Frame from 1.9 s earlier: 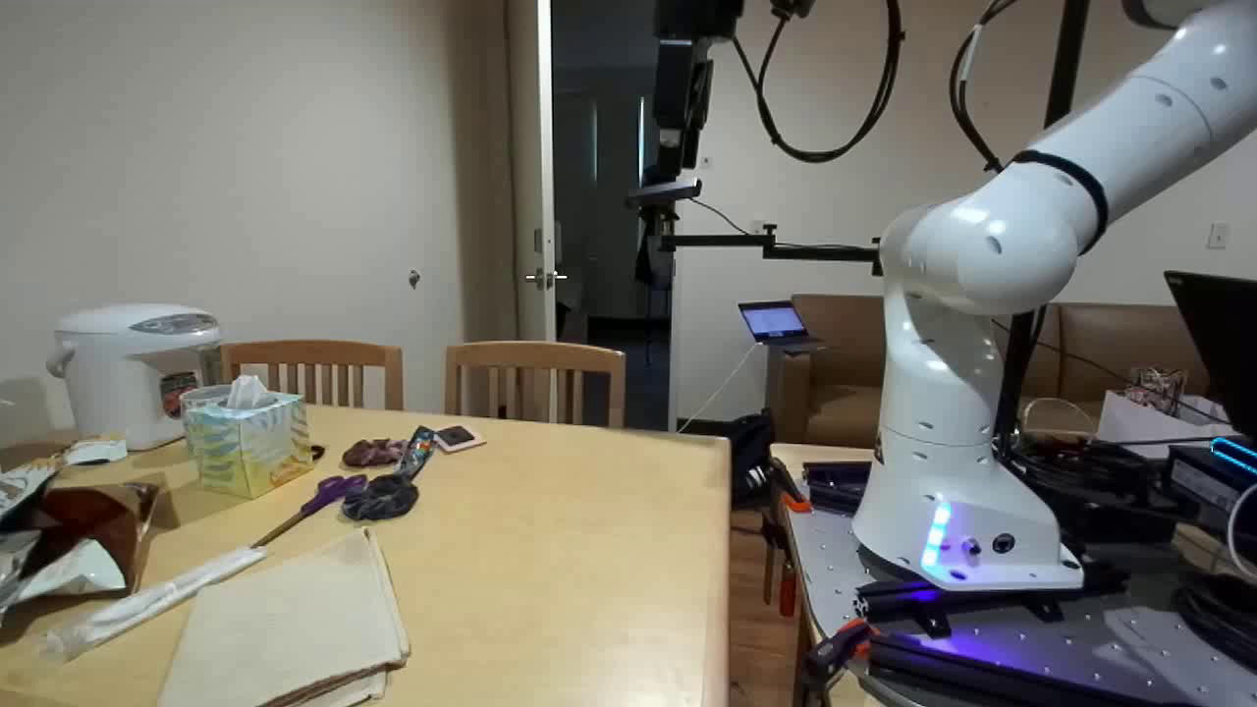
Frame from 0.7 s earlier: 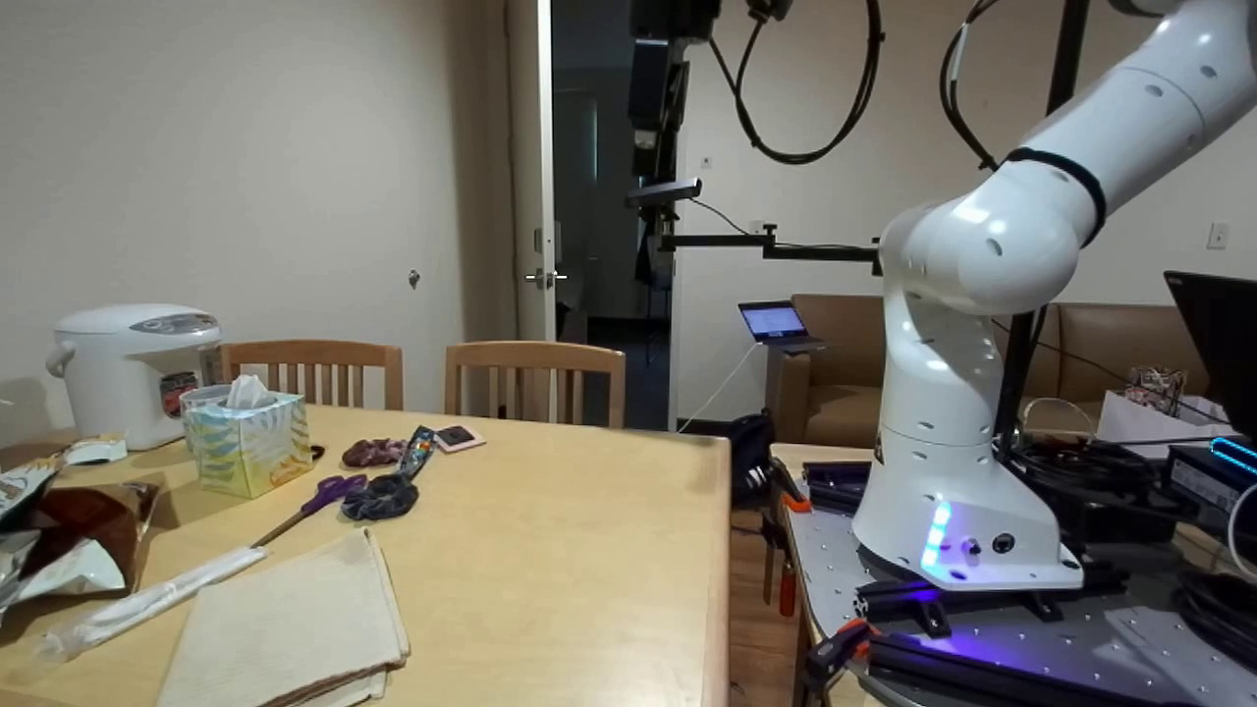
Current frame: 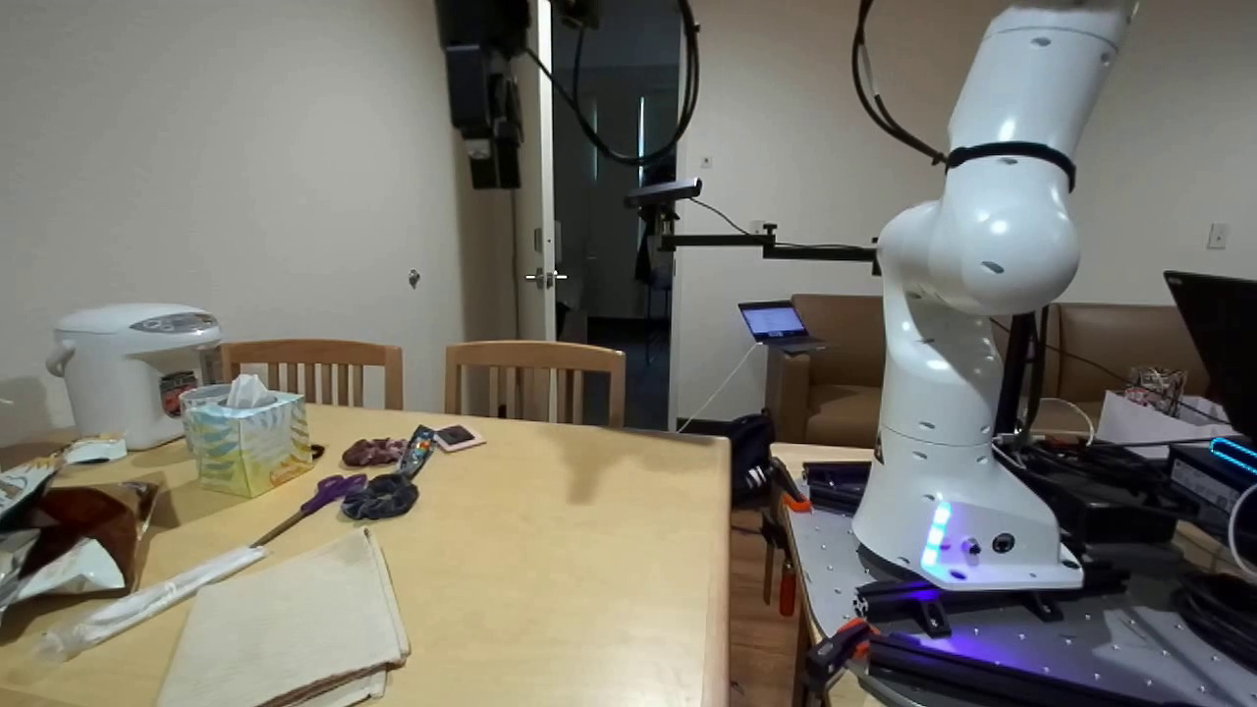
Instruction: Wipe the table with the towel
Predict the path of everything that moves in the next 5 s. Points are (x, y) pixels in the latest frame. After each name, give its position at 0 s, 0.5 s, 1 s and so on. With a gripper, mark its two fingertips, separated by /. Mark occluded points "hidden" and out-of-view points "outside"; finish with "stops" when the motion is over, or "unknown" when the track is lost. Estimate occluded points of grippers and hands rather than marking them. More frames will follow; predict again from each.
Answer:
gripper: (511, 189)/(487, 190) (429, 192)/(402, 188) (393, 185)/(364, 175) (297, 172)/(253, 164) (282, 267)/(240, 276) (285, 358)/(251, 384) (285, 366)/(250, 394) (281, 442)/(246, 478) (278, 493)/(246, 533) (275, 529)/(241, 572) (287, 563)/(255, 609)

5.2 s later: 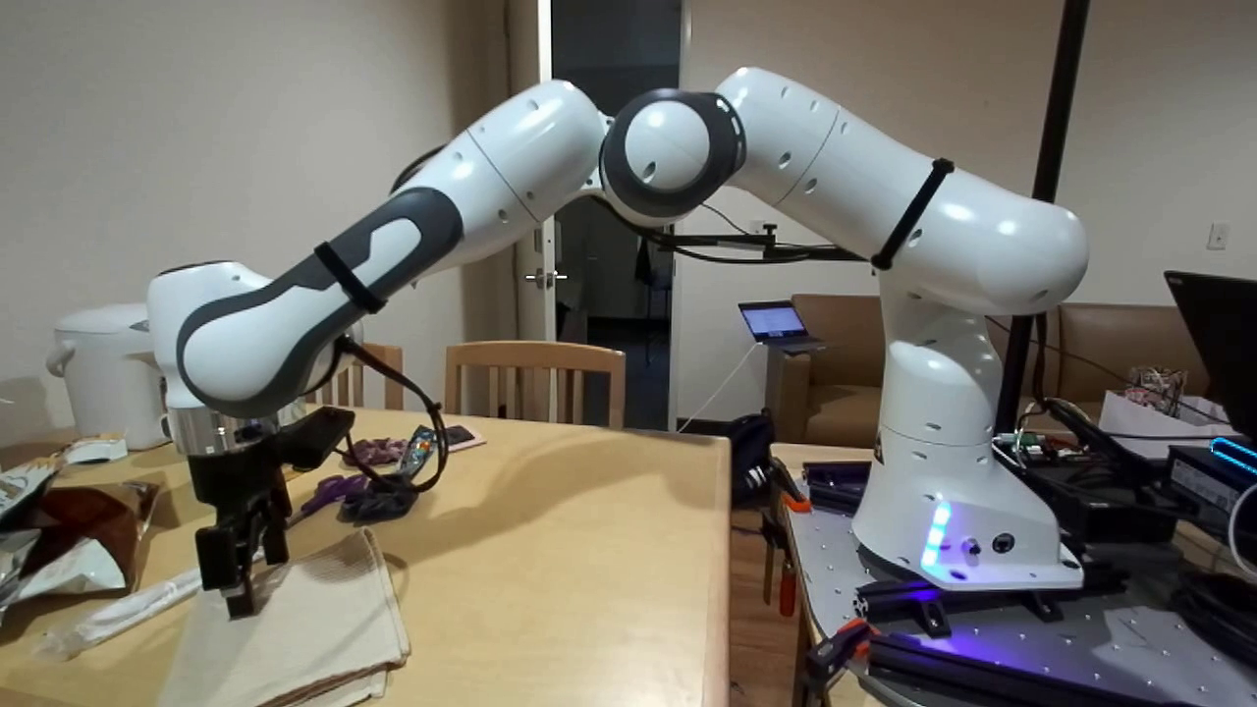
beige towel: (295, 624) (302, 620) (311, 616) (327, 614) (342, 608) (353, 597) (379, 604) (394, 596) (426, 586) (461, 578) (482, 572)
gripper: (280, 562)/(247, 609) (295, 596)/(278, 627) (303, 609)/(298, 617) (310, 604)/(308, 607) (343, 595)/(340, 598) (339, 561)/(337, 564) (385, 589)/(382, 592) (400, 581)/(396, 583) (442, 572)/(438, 574) (470, 545)/(467, 548) (477, 534)/(475, 537)

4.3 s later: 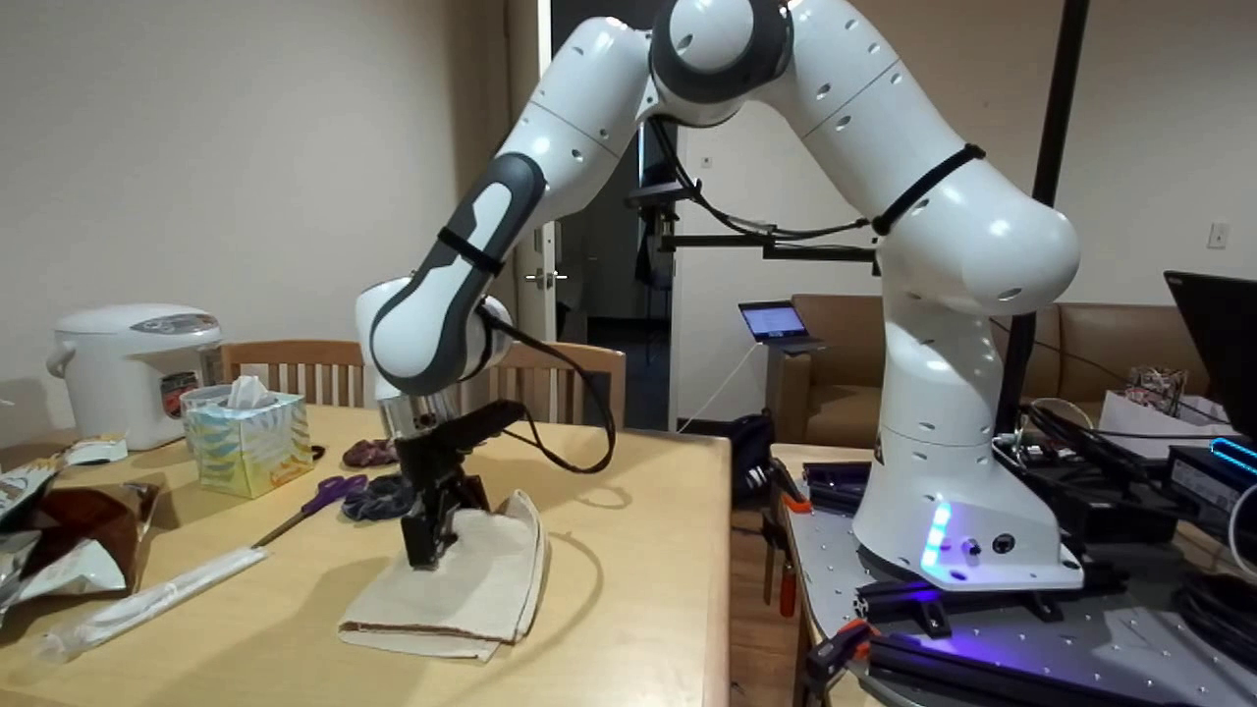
beige towel: (452, 581) (472, 575) (493, 568) (505, 583) (505, 583) (505, 583) (505, 584) (505, 583) (505, 579) (510, 576) (532, 564)
gripper: (464, 562)/(462, 565) (470, 533)/(468, 536) (492, 537)/(490, 540) (499, 532)/(487, 548) (487, 508)/(460, 543) (468, 507)/(438, 551) (479, 547)/(452, 594) (476, 566)/(460, 595) (470, 575)/(465, 584) (474, 569)/(468, 577) (499, 554)/(491, 560)

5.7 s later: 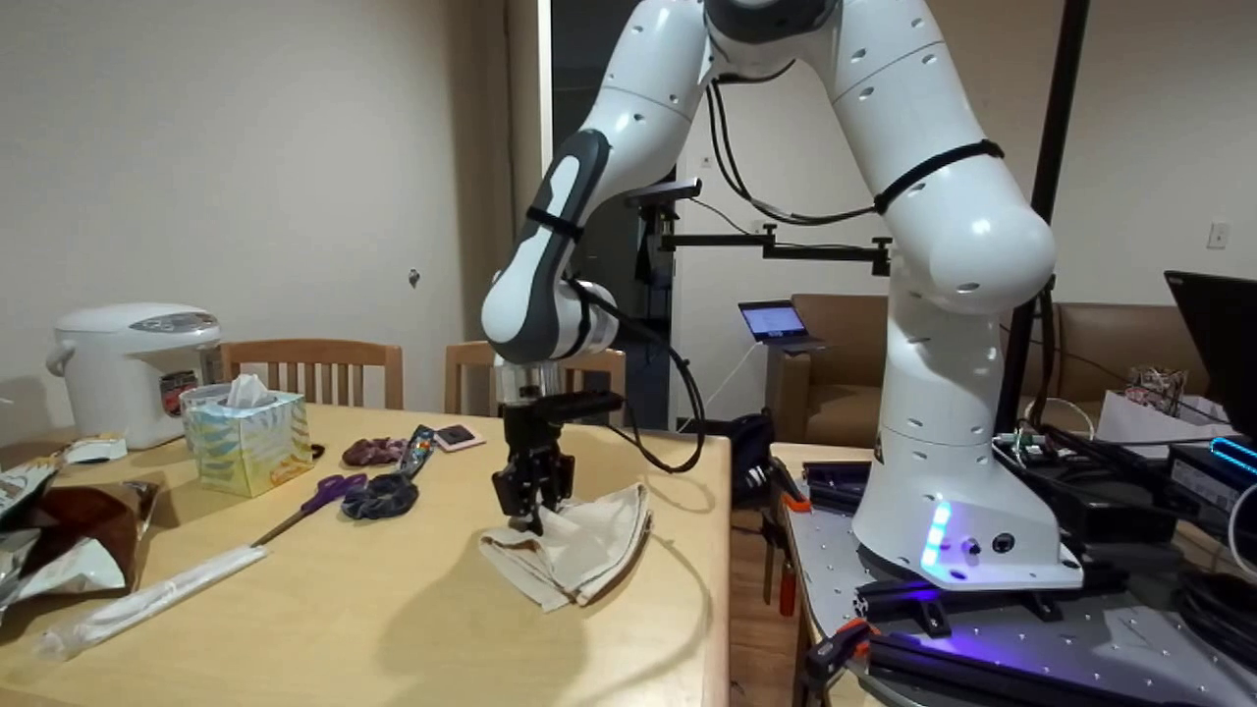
beige towel: (568, 546) (575, 535) (456, 583) (425, 591) (430, 583) (466, 573) (515, 566) (565, 558) (586, 556) stops
gripper: (546, 534)/(537, 538) (563, 520)/(554, 523) (435, 548)/(424, 552) (396, 578)/(385, 584) (410, 576)/(399, 580) (450, 557)/(439, 560) (515, 542)/(504, 545) (549, 532)/(538, 535) (579, 539)/(569, 542) stops

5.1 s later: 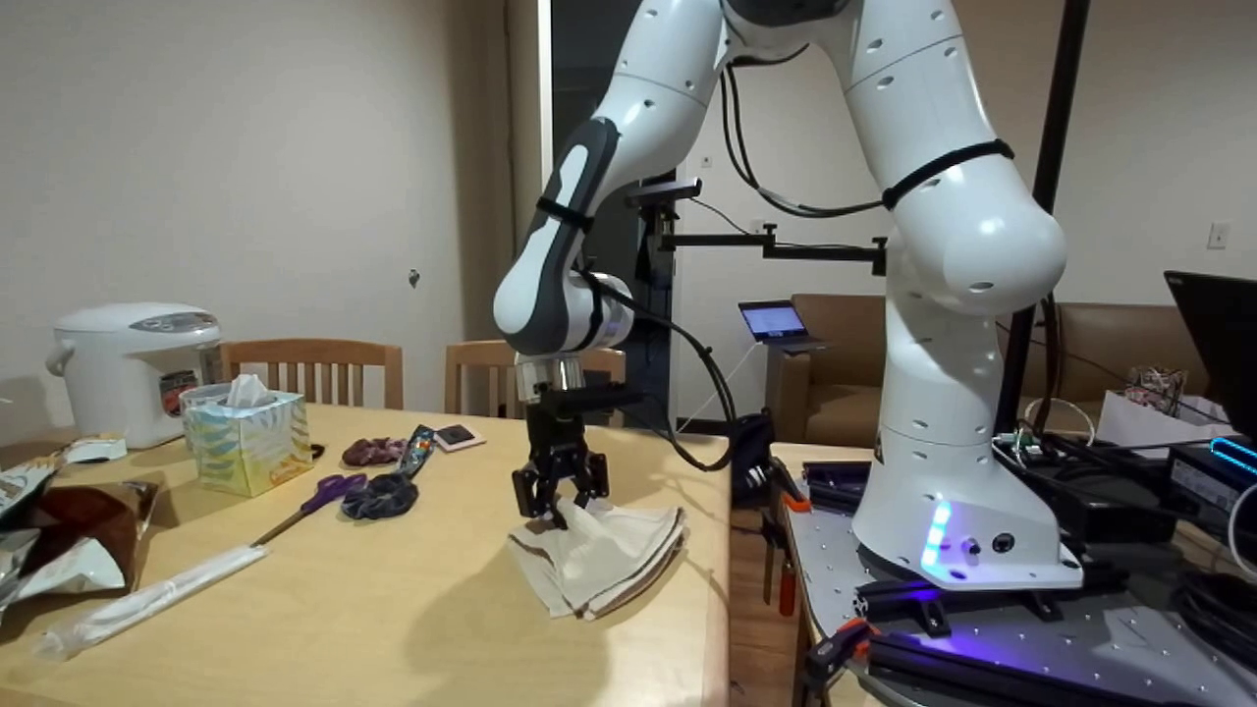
beige towel: (595, 556) (582, 546) (564, 513) (560, 505) (538, 515) (503, 529) (494, 540) (512, 532) (527, 525) (514, 541) (500, 557)
gripper: (576, 534)/(565, 538) (565, 529)/(554, 532) (552, 497)/(542, 499) (548, 496)/(538, 497) (522, 505)/(511, 506) (488, 512)/(477, 514) (472, 532)/(460, 536) (493, 524)/(482, 527) (530, 514)/(519, 516) (532, 517)/(522, 519) (497, 545)/(485, 548)

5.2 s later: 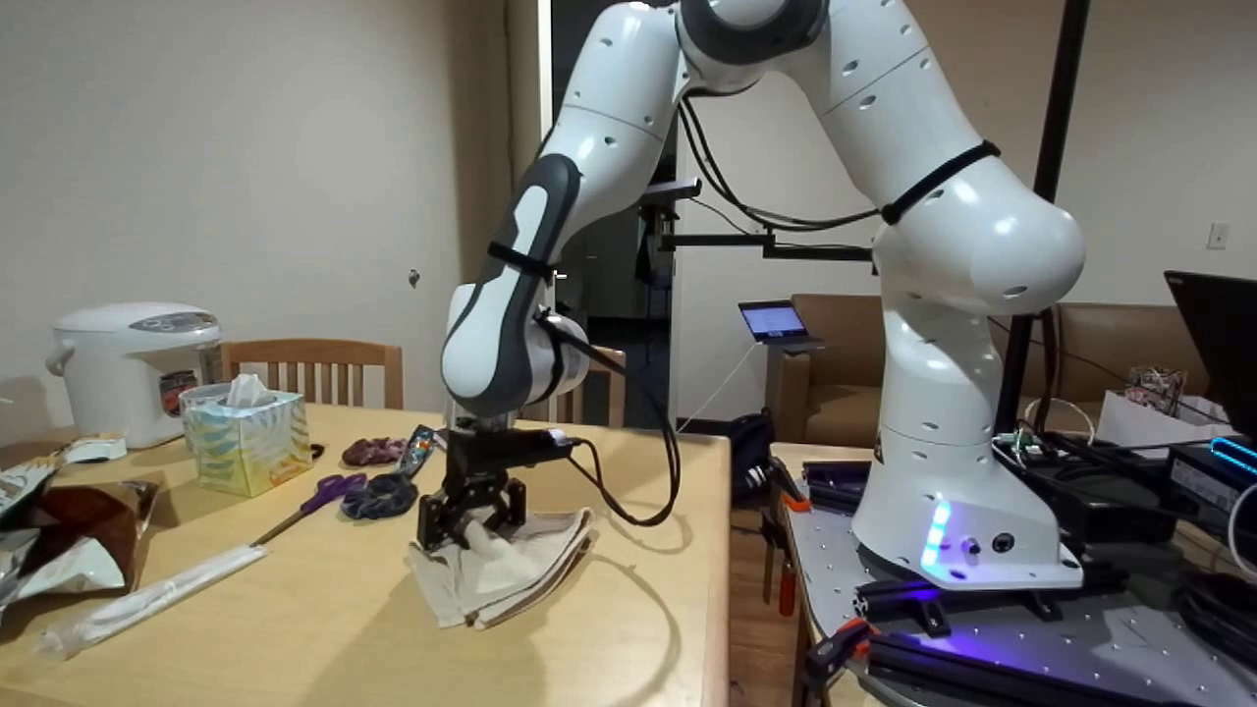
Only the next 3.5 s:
beige towel: (495, 564) (482, 574) (519, 548) (524, 544) (530, 541) stops
gripper: (480, 559)/(467, 562) (464, 567)/(451, 570) (511, 539)/(499, 542) (532, 525)/(520, 526) (531, 506)/(498, 508) (539, 483)/(478, 484) (541, 461)/(478, 458) (552, 449)/(489, 445)

